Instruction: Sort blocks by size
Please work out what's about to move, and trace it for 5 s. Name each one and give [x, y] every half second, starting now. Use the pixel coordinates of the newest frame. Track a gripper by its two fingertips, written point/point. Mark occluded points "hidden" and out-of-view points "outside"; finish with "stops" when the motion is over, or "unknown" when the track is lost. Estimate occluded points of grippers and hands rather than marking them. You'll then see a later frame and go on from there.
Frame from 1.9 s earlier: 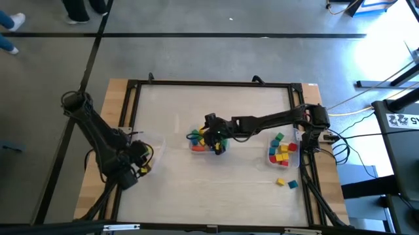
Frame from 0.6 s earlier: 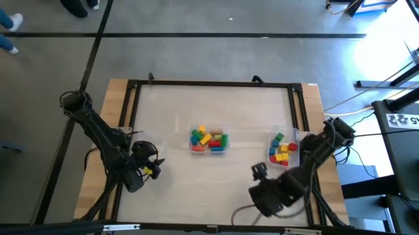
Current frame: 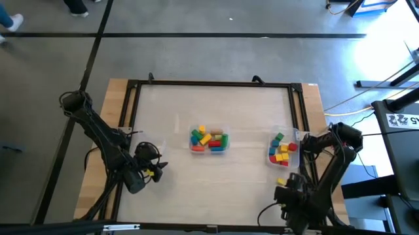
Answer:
small yellow cube: [281, 182] [281, 182] hidden hidden hidden hidden [234, 173] [204, 151] [185, 141] [173, 143] [161, 145]
robot's left gripper: [163, 156]/[168, 163] [163, 156]/[169, 163] [164, 153]/[170, 160] [165, 152]/[171, 159] [165, 152]/[171, 159] [165, 152]/[171, 159] [166, 152]/[172, 160] [166, 146]/[171, 155] [164, 133]/[169, 142] stops
robot's right gripper: [283, 199]/[285, 186] [280, 199]/[286, 187] [286, 198]/[284, 184] [287, 189]/[278, 181] [283, 185]/[274, 177] [278, 182]/[274, 178] [244, 177]/[241, 172] [204, 153]/[202, 147] [183, 143]/[183, 137] [165, 147]/[166, 141] [150, 148]/[150, 142]

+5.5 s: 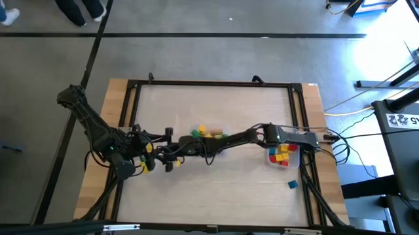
small blue cube: [293, 184] [293, 184] [293, 184] [293, 184] hidden hidden hidden hidden hidden hidden [214, 170]
robot's right gripper: [150, 154]/[151, 142] [173, 147]/[170, 135] [215, 157]/[211, 145] [249, 175]/[245, 162] [279, 186]/[275, 174] [296, 198]/[291, 185] [297, 193]/[292, 181] [297, 190]/[293, 178] [295, 189]/[293, 184] [280, 196]/[278, 190] [222, 179]/[221, 172]

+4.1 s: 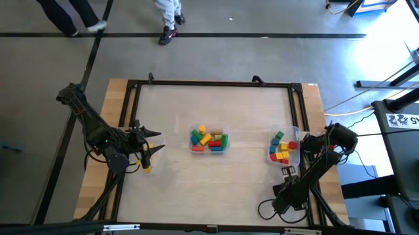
small blue cube: hidden hidden [214, 170] [192, 148] [170, 139] [157, 141] stops
robot's left gripper: [162, 133]/[165, 144] [162, 133]/[165, 144] [161, 132]/[165, 143] [162, 132]/[165, 142] [161, 127]/[165, 138] [160, 126]/[164, 136] [159, 125]/[164, 136] [159, 125]/[164, 136] [160, 128]/[164, 139] [161, 131]/[164, 142] [168, 130]/[168, 136]
robot's right gripper: [295, 189]/[293, 184] [270, 196]/[269, 190] [214, 173]/[213, 167] [189, 150]/[189, 144] [167, 143]/[168, 137] [152, 146]/[153, 139] [155, 146]/[156, 137] [156, 138]/[157, 131] [159, 146]/[159, 138] [193, 154]/[191, 146] [218, 142]/[217, 141]

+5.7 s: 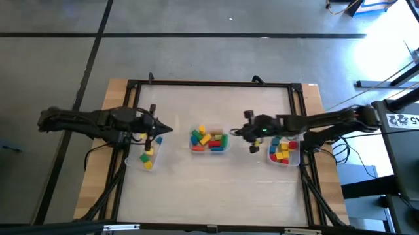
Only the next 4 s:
robot's right gripper: [235, 133]/[235, 133] [249, 134]/[249, 134] [258, 132]/[258, 131] [261, 131]/[261, 131] stops

